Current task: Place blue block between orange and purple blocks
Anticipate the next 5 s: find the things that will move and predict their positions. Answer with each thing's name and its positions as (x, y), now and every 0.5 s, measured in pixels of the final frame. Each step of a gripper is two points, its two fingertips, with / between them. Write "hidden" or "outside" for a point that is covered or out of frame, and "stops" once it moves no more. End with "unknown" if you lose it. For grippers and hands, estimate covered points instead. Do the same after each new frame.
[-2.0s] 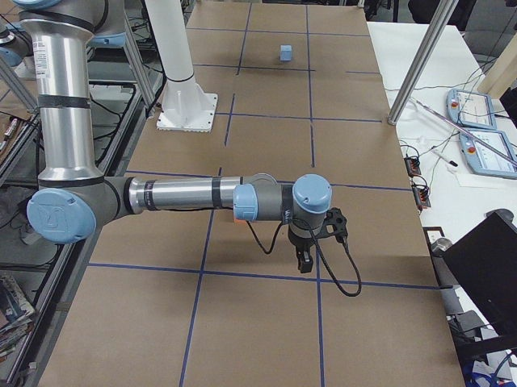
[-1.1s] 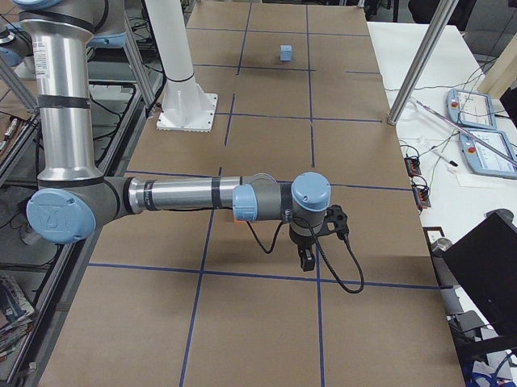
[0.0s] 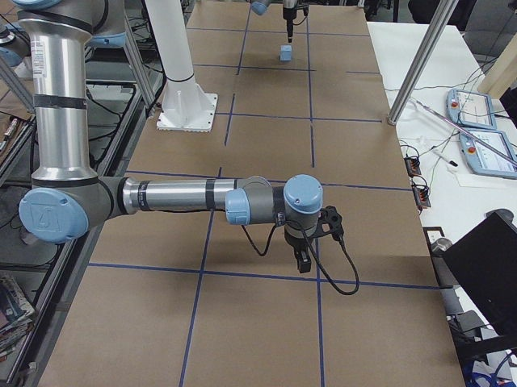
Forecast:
light blue block: (286, 53) (286, 53) (288, 54) (293, 57) (294, 71) (290, 96) (288, 102) (287, 108) stops
robot's left gripper: (290, 37)/(291, 44) (286, 48)/(287, 56) (287, 51)/(287, 59) (291, 55)/(291, 60) (296, 67)/(296, 72) (292, 98)/(292, 104) (288, 106)/(289, 116) (292, 92)/(293, 104) (303, 41)/(301, 51) outside/(302, 6) outside
robot's right gripper: (294, 240)/(301, 267) (294, 240)/(301, 268) (293, 241)/(300, 269) (293, 241)/(300, 269) (293, 241)/(300, 269) (293, 241)/(300, 269) (293, 241)/(300, 269) (293, 241)/(300, 269) (298, 236)/(304, 264) (313, 214)/(320, 240) (319, 161)/(324, 182)

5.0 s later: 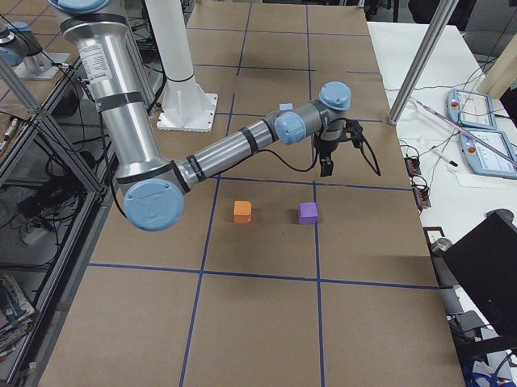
light blue block: (286, 112) (286, 112) (286, 112) (286, 112) (287, 113) (288, 115) (290, 138) (291, 161) (289, 183) (281, 203) (276, 214)
robot's right gripper: (318, 155)/(323, 176) (305, 105)/(306, 121) (291, 91)/(291, 104) (287, 98)/(288, 110) (284, 109)/(286, 120) (288, 112)/(289, 119) (304, 119)/(304, 126) (300, 152)/(302, 161) (283, 189)/(284, 199) (274, 207)/(274, 218) (277, 210)/(277, 222)

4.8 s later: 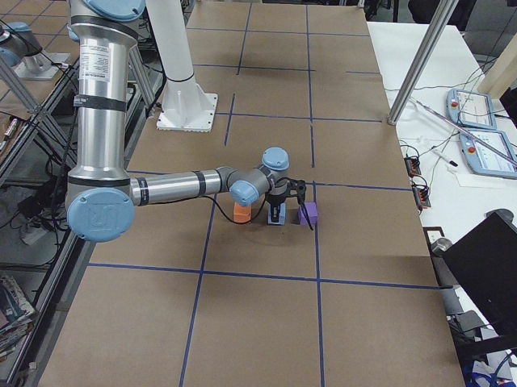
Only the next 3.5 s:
robot's right gripper: (276, 211)/(276, 222) (278, 204)/(277, 222) (282, 213)/(284, 235) (275, 242)/(279, 270) stops

